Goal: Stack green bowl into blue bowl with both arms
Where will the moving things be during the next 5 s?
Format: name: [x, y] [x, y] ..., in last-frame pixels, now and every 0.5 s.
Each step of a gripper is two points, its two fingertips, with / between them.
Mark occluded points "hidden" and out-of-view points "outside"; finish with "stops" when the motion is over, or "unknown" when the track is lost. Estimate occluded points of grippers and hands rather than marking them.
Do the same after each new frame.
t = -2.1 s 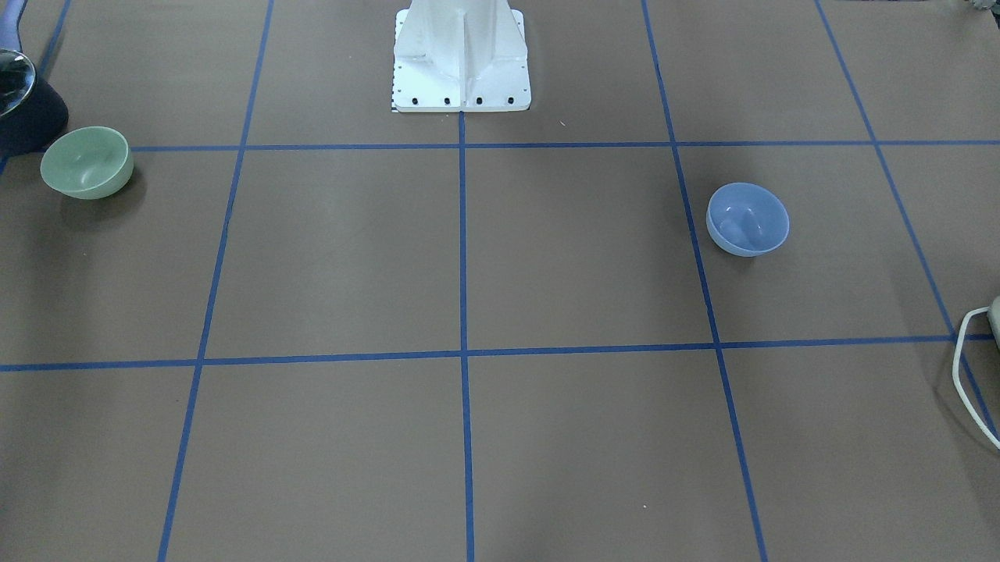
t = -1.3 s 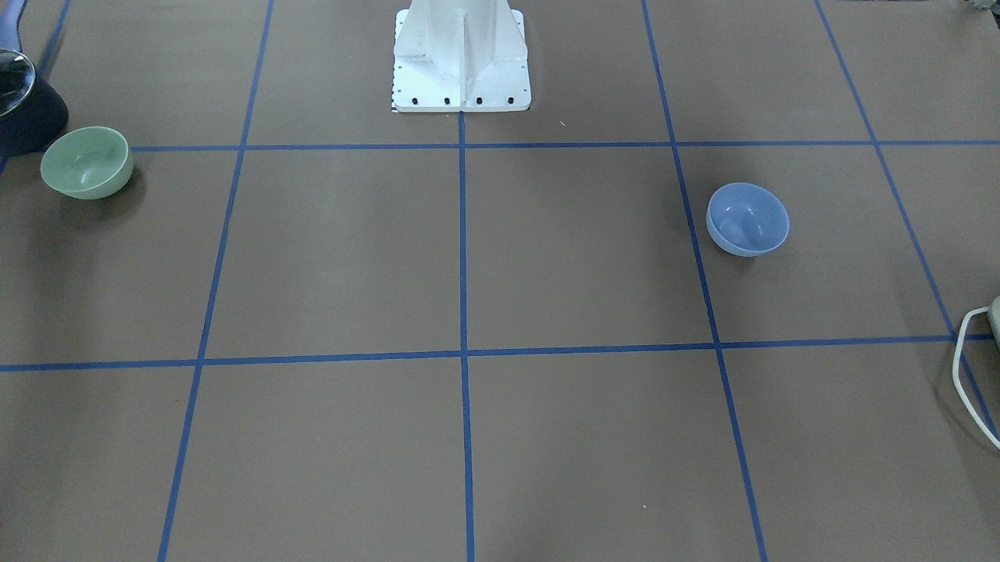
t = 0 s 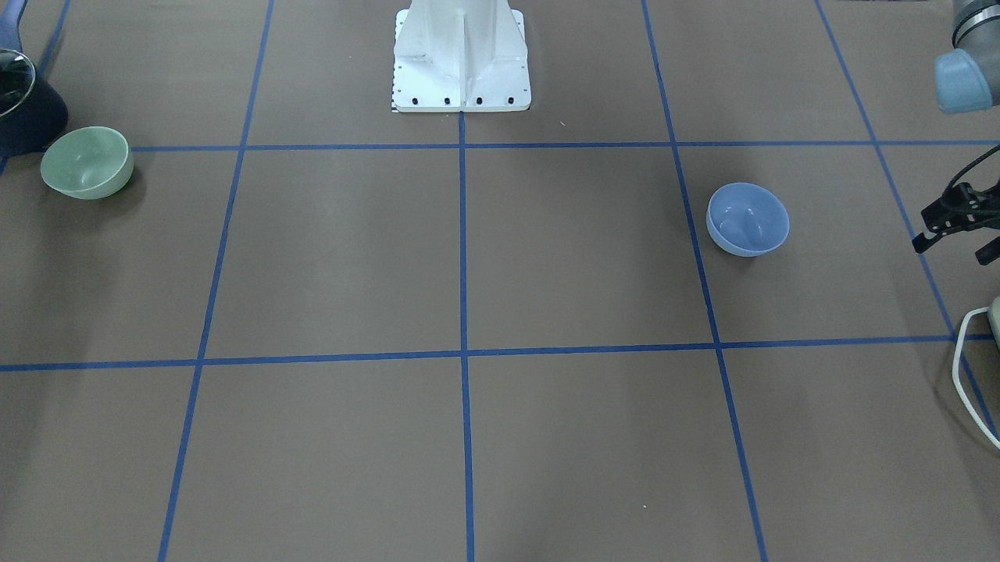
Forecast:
blue bowl: [747, 219] [747, 219] [747, 219] [747, 219] [745, 219] [744, 219] [735, 219] [708, 223] [632, 235] [539, 250] [501, 269]
robot's left gripper: [977, 262]/[918, 250] [908, 265]/[854, 254] [853, 251]/[804, 240] [811, 245]/[765, 235] [796, 240]/[754, 231] [780, 241]/[763, 238] [766, 238]/[764, 237] [730, 236]/[728, 236] [645, 244]/[642, 244] [578, 257]/[575, 257] [543, 272]/[541, 272]
robot's right gripper: outside [12, 203]/outside [27, 187]/outside [31, 179]/outside [32, 178]/outside [32, 180]/outside [32, 181]/outside [36, 182]/outside [48, 179]/outside [45, 173]/outside [52, 172]/outside

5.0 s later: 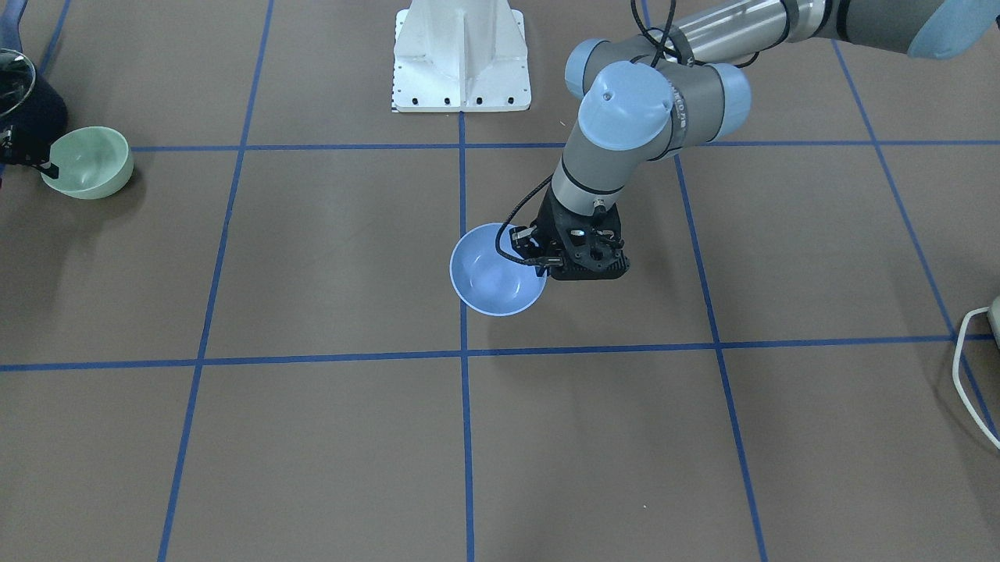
blue bowl: [498, 270] [486, 269] [474, 268] [467, 267] stops
green bowl: [87, 162] [87, 162] [87, 162] [87, 162] [87, 162] [87, 162] [87, 162] [87, 162] [90, 164] [96, 169] [144, 189]
robot's left gripper: [541, 272]/[539, 272] [521, 276]/[518, 276] [511, 274]/[509, 274] [504, 270]/[502, 270] [520, 269]/[485, 267] [546, 272]/[491, 268] [580, 277]/[523, 272] [695, 290]/[638, 280] [793, 290]/[735, 278] [863, 280]/[806, 266] [913, 266]/[857, 252]
robot's right gripper: [53, 171]/outside [68, 169]/[16, 179] [70, 169]/[18, 179] [71, 169]/[19, 179] [71, 168]/[19, 178] [71, 166]/[19, 175] [71, 167]/[21, 176] [74, 169]/[30, 177] [64, 175]/[54, 177] [66, 178]/[63, 179] [78, 203]/[75, 204]

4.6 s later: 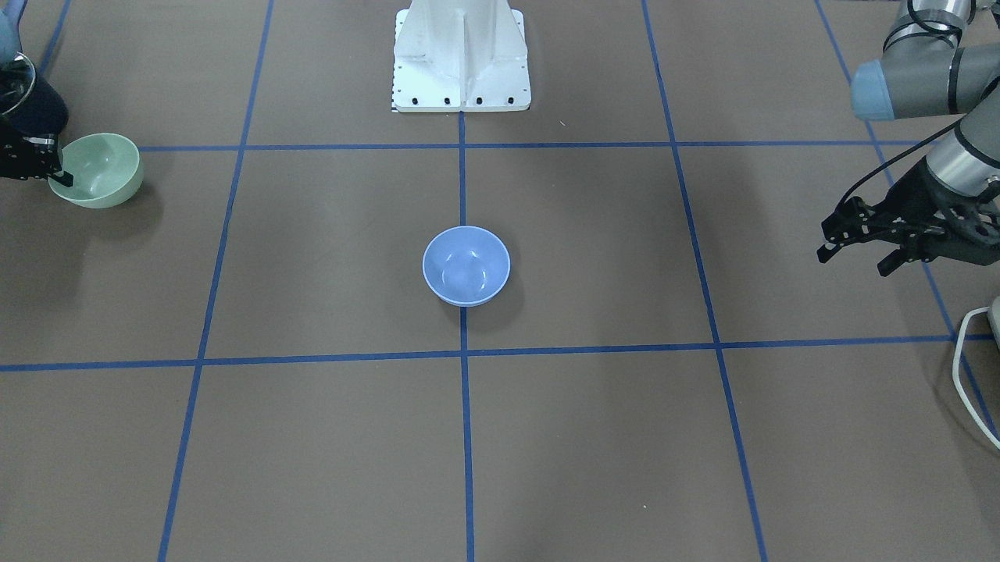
green bowl: [97, 170] [160, 196] [222, 221] [291, 232] [366, 229] [407, 232] [437, 236] [451, 243] [464, 249] [470, 254] [472, 256]
robot's left gripper: [875, 275]/[818, 262] [929, 266]/[873, 251] outside/[952, 253] outside outside stops
robot's right gripper: [68, 180]/[65, 181] [88, 212]/[85, 213] [176, 241]/[173, 241] [263, 248]/[260, 249] [337, 240]/[333, 241] [383, 243]/[380, 244] [408, 260]/[404, 260] [424, 262]/[420, 263] [429, 261]/[426, 262] [433, 271]/[430, 271] [435, 271]/[432, 271]

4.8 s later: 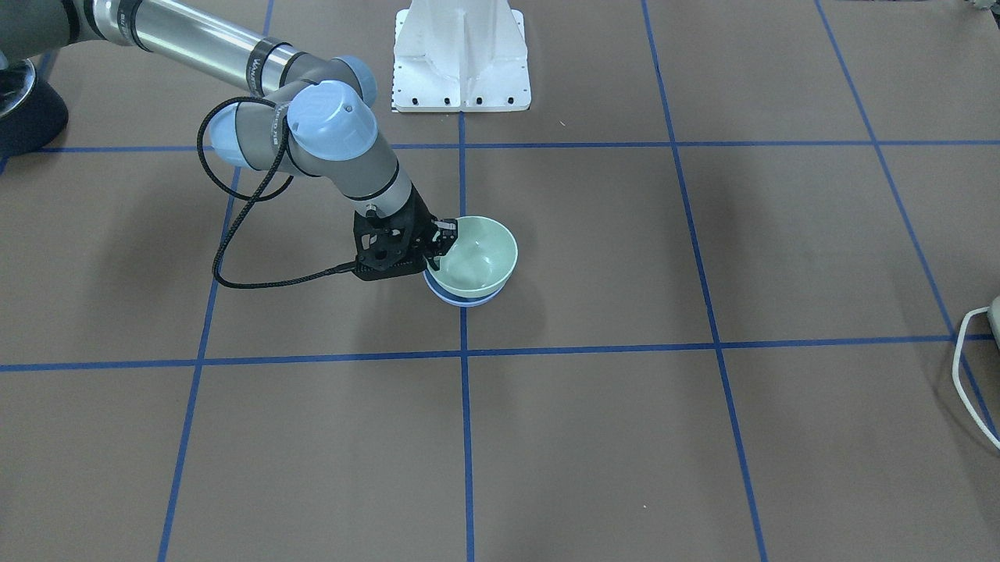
robot's right gripper: [435, 271]/[432, 272] [435, 271]/[432, 272] [437, 272]/[434, 272] [438, 272]/[433, 273] [446, 271]/[426, 274] [453, 276]/[401, 283] [368, 332]/[303, 340] [154, 372]/[80, 387] outside outside outside

